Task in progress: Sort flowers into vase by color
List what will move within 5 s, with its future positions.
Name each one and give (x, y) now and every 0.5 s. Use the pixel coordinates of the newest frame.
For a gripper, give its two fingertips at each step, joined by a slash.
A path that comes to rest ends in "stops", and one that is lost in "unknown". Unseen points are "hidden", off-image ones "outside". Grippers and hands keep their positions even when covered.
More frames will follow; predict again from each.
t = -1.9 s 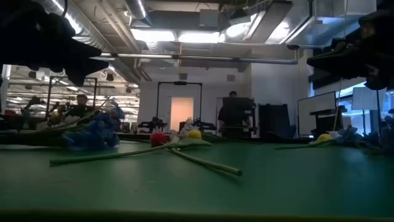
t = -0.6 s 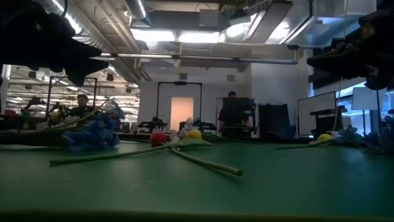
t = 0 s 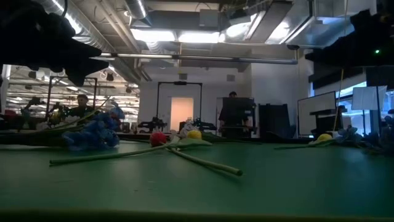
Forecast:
yellow tulip: (315, 142) (315, 142) (315, 142) (315, 142) (315, 142) (318, 142) (295, 107) (241, 38) hidden (179, 14) hidden
robot's left gripper: (107, 63)/(100, 52) (107, 63)/(100, 52) (107, 63)/(100, 52) (107, 63)/(100, 52) (103, 16)/outside outside outside outside outside outside outside
robot's right gripper: (302, 51)/(302, 52) (302, 46)/(302, 46) (280, 69)/(281, 70) (285, 91)/(287, 91) (304, 116)/(324, 121) (310, 140)/(323, 142) (290, 115)/(292, 116) outside outside outside outside

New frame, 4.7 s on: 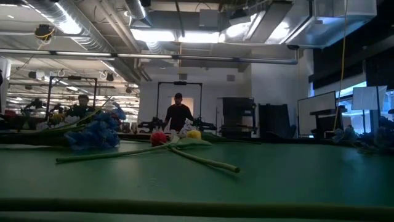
robot's right gripper: outside outside outside outside outside outside outside outside (147, 75)/(169, 89) (179, 118)/(192, 123) (176, 132)/(189, 136)

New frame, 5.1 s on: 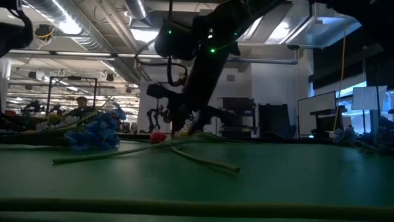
yellow tulip: (145, 147) (139, 149) (147, 135) (156, 122) (164, 109) hidden hidden hidden hidden hidden hidden
red tulip: (187, 154) (185, 154) (190, 153) (195, 153) (200, 152) stops
robot's right gripper: (170, 128)/(179, 132) (155, 50)/(156, 50) (160, 113)/(173, 119) (161, 136)/(176, 141) (155, 90)/(157, 91) outside outside outside outside outside outside

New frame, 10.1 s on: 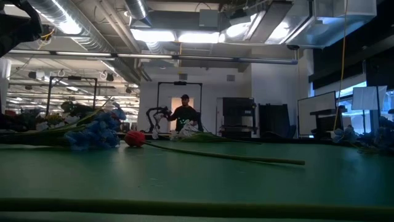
white flower sprig: (200, 135) (200, 135) (200, 135) (200, 135) (200, 135) (200, 135) (200, 135) (199, 135) (198, 134) (192, 129) (186, 138)
robot's left gripper: outside outside outside (72, 32)/(65, 15) (111, 80)/(119, 76) (132, 81)/(142, 74) (157, 71)/(166, 63) (159, 70)/(168, 64) (158, 63)/(167, 57) (167, 39)/(177, 29) (164, 11)/outside
robot's right gripper: outside outside outside outside outside (223, 36)/(238, 44) (235, 120)/(242, 120) (235, 136)/(237, 136) (241, 139)/(242, 139) (233, 115)/(234, 115) (183, 106)/(194, 111)

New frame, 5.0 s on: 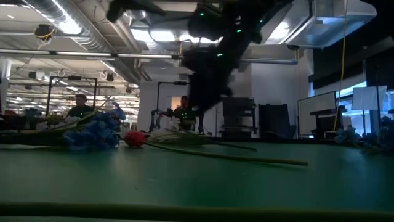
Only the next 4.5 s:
robot's left gripper: (164, 11)/outside outside outside outside outside outside outside outside outside outside
robot's right gripper: (183, 106)/(194, 111) (189, 138)/(194, 138) (172, 34)/(173, 35) outside outside outside outside outside outside outside

